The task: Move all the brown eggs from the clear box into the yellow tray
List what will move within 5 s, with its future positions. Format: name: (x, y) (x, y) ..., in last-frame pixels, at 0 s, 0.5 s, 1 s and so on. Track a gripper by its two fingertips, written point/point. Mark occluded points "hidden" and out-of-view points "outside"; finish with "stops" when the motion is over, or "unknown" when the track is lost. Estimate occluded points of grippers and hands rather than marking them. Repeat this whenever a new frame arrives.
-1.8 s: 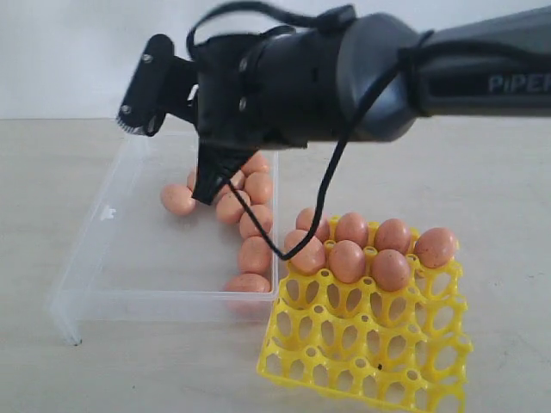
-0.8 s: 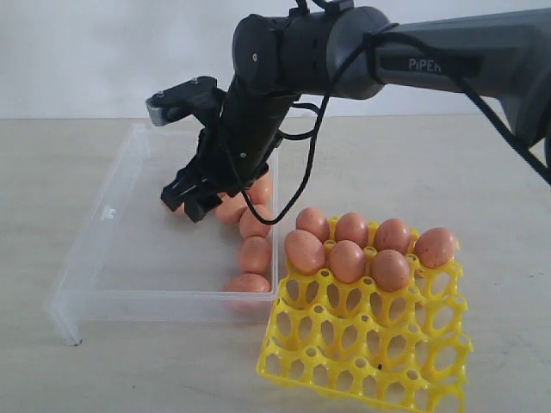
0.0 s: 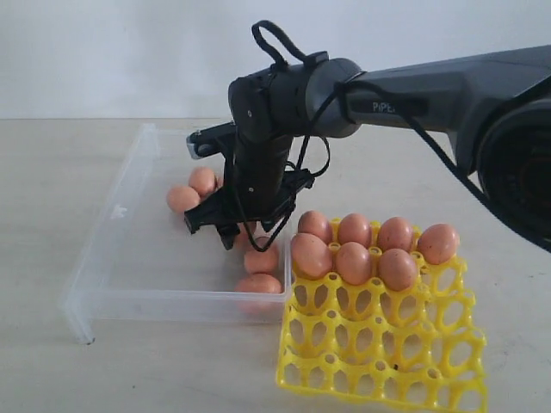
brown egg: hidden (244, 228) (238, 221) (222, 196) hidden hidden (528, 111) (460, 195) (436, 235) (441, 246) (447, 257)
brown egg: (247, 232) hidden hidden (248, 203) (251, 213) (257, 231) stops
brown egg: (258, 292) (272, 293) stops
brown egg: (261, 257) (279, 257) stops
clear plastic box: (190, 229) (203, 229) stops
yellow egg tray: (381, 316) (396, 316) (396, 316) (396, 316) (396, 316) (396, 316) (396, 316) (396, 316) (398, 315) (401, 314) (404, 313)
robot's right gripper: (229, 238)/(265, 222) (220, 231)/(258, 225) (224, 230)/(253, 225) (178, 190)/(211, 179) (196, 190)/(233, 180) (549, 115)/outside (493, 118)/(506, 125) (408, 238)/(419, 224) (422, 261)/(437, 247) (431, 262)/(449, 250) (425, 259)/(450, 245)

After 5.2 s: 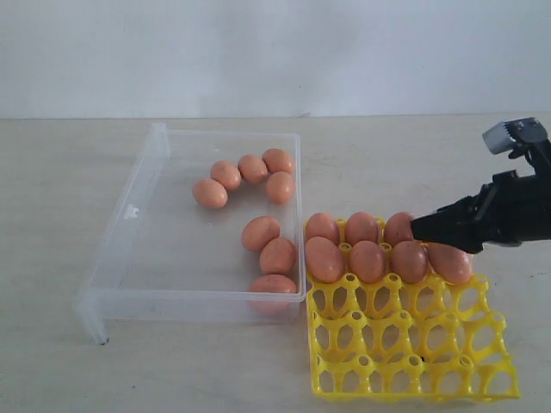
brown egg: (260, 233) (260, 233) (260, 233) (260, 233) (260, 233) (260, 233) (260, 233) hidden (257, 168) (333, 83) (465, 53)
robot's right gripper: (414, 230)/(438, 219) (397, 174)/(398, 175) (267, 148)/(267, 148) (241, 137)/(241, 137) (244, 192)/(244, 192) (228, 245)/(218, 207) (251, 236)/(242, 200) (253, 236)/(254, 210) (234, 165)/(247, 141) (273, 80)/(310, 68) (446, 52)/(453, 72)

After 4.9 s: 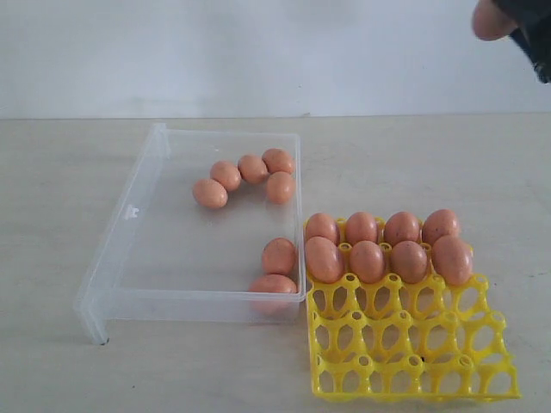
brown egg: (493, 19) (350, 189) (328, 257) (328, 272) (329, 288) (330, 294) stops
robot's right gripper: outside/(505, 17) (337, 185)/(347, 181) (312, 262)/(324, 242) (312, 275)/(326, 257) (310, 282)/(323, 265) (308, 282)/(323, 260) (273, 178)/(288, 173) (180, 129)/(180, 129) (216, 161)/(216, 161) (217, 222)/(217, 222) (248, 281)/(250, 250)

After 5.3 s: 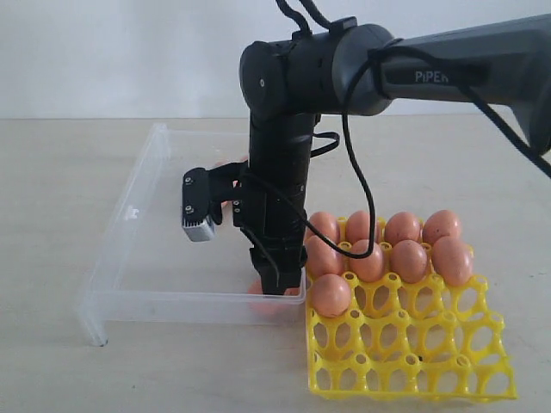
brown egg: (272, 294) (265, 300) (265, 298) (254, 219) (259, 93) (406, 91) (424, 179) (375, 279) (372, 277) (372, 295) (374, 296)
robot's right gripper: (271, 295)/(264, 263) (268, 320)/(259, 289) (262, 319)/(261, 292) (247, 241)/(252, 211) (230, 80)/(267, 72) (382, 79)/(415, 95) (413, 165)/(427, 171) (361, 291)/(382, 272) (357, 285)/(380, 271) (351, 280)/(379, 264) (328, 260)/(353, 246)

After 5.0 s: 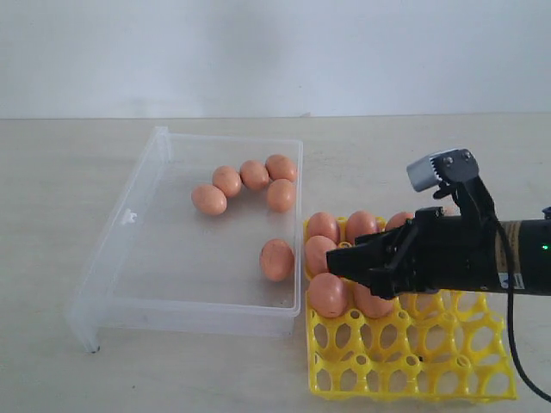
brown egg: hidden (452, 260) (452, 260) (452, 260) (452, 260) (452, 260) (454, 260) (466, 259) (474, 261) stops
brown egg: (328, 295) (328, 295) (328, 295) (328, 295) (328, 295) (328, 295) (331, 295) (346, 297) (357, 303) (361, 306) (361, 306)
brown egg: (374, 296) (374, 296) (374, 296) (374, 296) (374, 296) (374, 296) (376, 296) (391, 297) (402, 301) (406, 304) (406, 304)
brown egg: (276, 260) (276, 260) (276, 260) (276, 260) (276, 260) (276, 260) (277, 261) (281, 269) (294, 281) (304, 286) (306, 286)
clear plastic box: (200, 237) (200, 237) (200, 237) (200, 237) (200, 237) (200, 237) (203, 237) (220, 241) (226, 244) stops
yellow egg tray: (403, 312) (403, 312) (403, 312) (403, 312) (403, 312) (403, 312) (406, 312) (421, 312) (434, 316) (438, 318) (438, 318)
robot's right gripper: (328, 260)/(353, 246) (238, 139)/(266, 131) (186, 82)/(201, 71) (349, 108)/(349, 108) (279, 225)/(309, 208) (252, 237)/(292, 222) (241, 238)/(281, 225) (244, 262)/(285, 251) (275, 279)/(276, 278) (250, 225)/(259, 221) (230, 229)/(269, 218)

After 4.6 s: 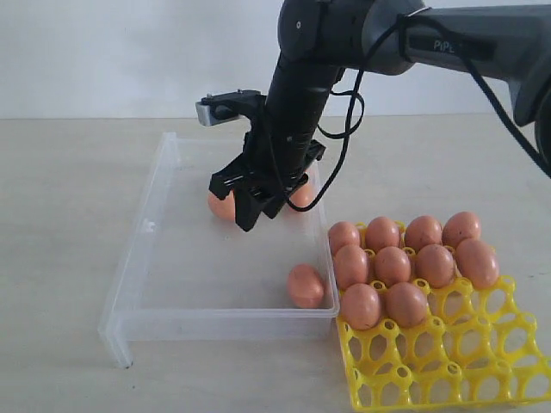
brown egg: (477, 262) (477, 262) (477, 262) (477, 262) (477, 262) (477, 262) (477, 262) (477, 262) (478, 262) (485, 262) (493, 259)
brown egg: (361, 306) (361, 306) (361, 306) (361, 306) (361, 306) (361, 306) (361, 306) (361, 306) (364, 307) (371, 308) (384, 308)
brown egg: (406, 304) (406, 304) (406, 304) (406, 304) (406, 304) (406, 304) (406, 304) (406, 304) (408, 304) (416, 305) (428, 304)
brown egg: (306, 286) (306, 286) (306, 286) (306, 286) (306, 286) (306, 286) (306, 286) (304, 295) (310, 308) (317, 309) (325, 308)
clear plastic box: (227, 244) (227, 244) (227, 244) (227, 244) (227, 244) (227, 244) (227, 244) (229, 245) (231, 247) (236, 250) (245, 251)
yellow egg tray: (438, 318) (438, 318) (438, 318) (438, 318) (438, 318) (438, 318) (438, 318) (438, 318) (440, 319) (448, 319) (460, 317)
robot's right gripper: (243, 226)/(264, 215) (222, 234)/(263, 223) (223, 220)/(252, 204) (264, 117)/(265, 117) (302, 171)/(302, 171) (255, 238)/(272, 222) (261, 261)/(304, 240) (272, 295)/(313, 273) (284, 306)/(313, 291) (284, 311)/(318, 286) (273, 323)/(328, 280)

